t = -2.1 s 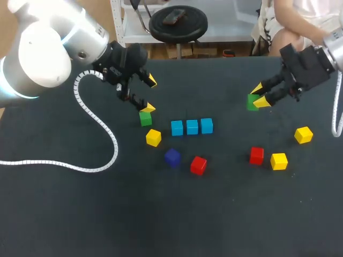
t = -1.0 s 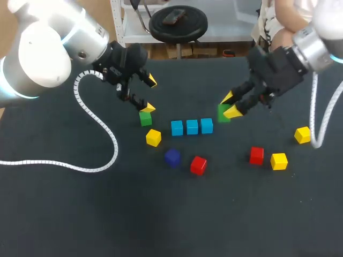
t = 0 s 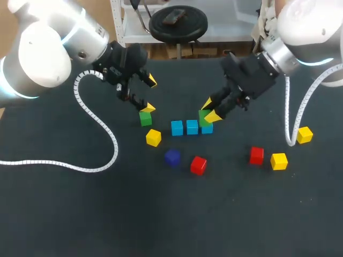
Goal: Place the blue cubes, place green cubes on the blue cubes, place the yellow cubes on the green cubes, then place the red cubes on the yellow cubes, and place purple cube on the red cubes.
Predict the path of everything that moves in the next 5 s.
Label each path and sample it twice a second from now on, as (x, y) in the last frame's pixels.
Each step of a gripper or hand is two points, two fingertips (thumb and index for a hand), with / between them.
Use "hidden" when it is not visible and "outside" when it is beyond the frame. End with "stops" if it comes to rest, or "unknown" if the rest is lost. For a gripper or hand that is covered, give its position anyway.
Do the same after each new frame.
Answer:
robot's right gripper: (207, 119)/(205, 112) (207, 126)/(205, 119) (207, 124)/(205, 117) (207, 124)/(205, 117) (208, 123)/(206, 116) (207, 128)/(204, 121) (206, 126)/(204, 119) (204, 124)/(202, 117) stops

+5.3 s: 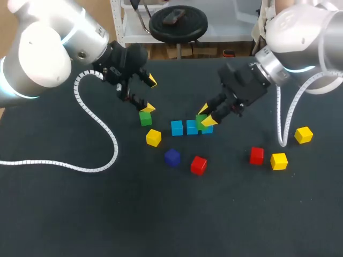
robot's right gripper: (203, 124)/(201, 117) (203, 121)/(201, 114) (203, 121)/(201, 115) (202, 121)/(200, 114) (202, 120)/(200, 113) (202, 121)/(200, 114) (202, 120)/(200, 113) (203, 123)/(200, 113) (206, 123)/(201, 104) (223, 111)/(217, 91) (239, 113)/(235, 92)

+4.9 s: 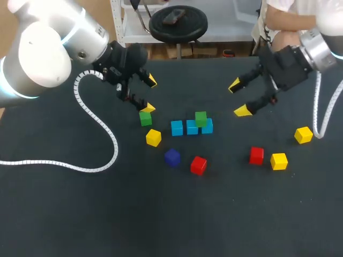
hand on the left: outside (339, 13)/(342, 20) (340, 22)/(342, 28) outside outside outside outside outside outside outside outside
robot's left gripper: (154, 86)/(152, 109) (154, 86)/(152, 109) (154, 86)/(152, 109) (154, 86)/(152, 109) (146, 87)/(145, 111) (135, 109)/(136, 130) (133, 109)/(135, 130) (136, 105)/(139, 125) (140, 105)/(143, 125) stops
robot's right gripper: (236, 113)/(232, 91) (248, 112)/(245, 90) (259, 109)/(251, 85) stops

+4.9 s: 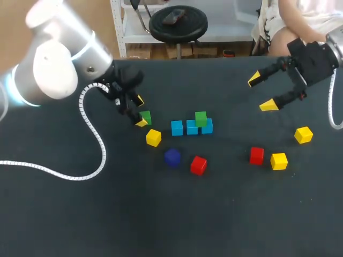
green cube: (145, 118) (147, 116) (148, 112) (156, 108) (165, 109) (169, 111) stops
hand on the left: outside outside outside outside outside outside outside outside (324, 4)/(330, 11) (323, 7)/(332, 14) (323, 10)/(333, 18)
hand on the right: outside outside outside outside outside outside outside outside (331, 4)/(324, 10) (315, 2)/(308, 8) (300, 1)/(292, 6)
robot's left gripper: (141, 105)/(144, 124) (144, 113)/(145, 121) (146, 111)/(146, 118) (153, 107)/(153, 115) (164, 107)/(164, 115) (168, 111)/(168, 118) stops

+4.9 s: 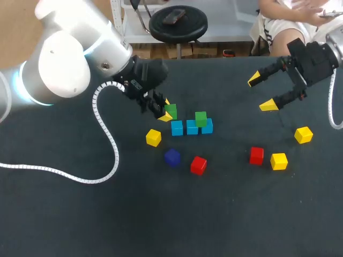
green cube: (171, 112) (173, 117) (176, 127) (177, 128) (182, 123) (185, 121) (186, 123) (184, 121) stops
hand on the left: (323, 10)/(333, 18) (323, 10)/(333, 18) (324, 10)/(333, 18) (324, 11)/(333, 19) (324, 11)/(333, 19) (323, 11)/(332, 20) (324, 12)/(332, 20) (324, 12)/(332, 21) (325, 17)/(330, 26) (328, 20)/(330, 30) (333, 21)/(331, 31)
hand on the right: (300, 1)/(293, 6) (301, 1)/(293, 5) (309, 2)/(306, 7) (318, 4)/(323, 11) (313, 2)/(316, 10) (309, 1)/(307, 9) (304, 1)/(294, 8) (302, 1)/(292, 7) (300, 1)/(291, 7) (303, 1)/(293, 6) (306, 4)/(296, 8)
robot's left gripper: (169, 111)/(169, 118) (168, 116)/(169, 123) (175, 133)/(177, 141) (174, 120)/(176, 128) (180, 122)/(181, 129) (183, 119)/(184, 127) (183, 122)/(185, 130) (180, 120)/(181, 127) stops

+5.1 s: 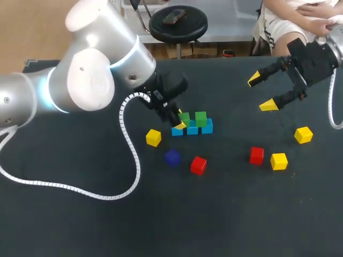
hand on the left: (334, 21)/(331, 32) (334, 19)/(334, 29) (334, 17)/(335, 27) (335, 16)/(336, 26) (335, 16)/(337, 25) (336, 15)/(338, 25) (335, 16)/(338, 25) (335, 15)/(338, 24) (338, 11)/(341, 19) (320, 6)/(329, 16) (320, 1)/(330, 7)
robot's left gripper: (181, 119)/(182, 127) (182, 120)/(183, 127) (182, 120)/(183, 127) (182, 120)/(183, 127) (183, 119)/(184, 129) (183, 117)/(184, 126) (182, 116)/(184, 128) (179, 105)/(182, 129) (164, 111)/(167, 137) (149, 120)/(154, 148) (140, 107)/(142, 134)

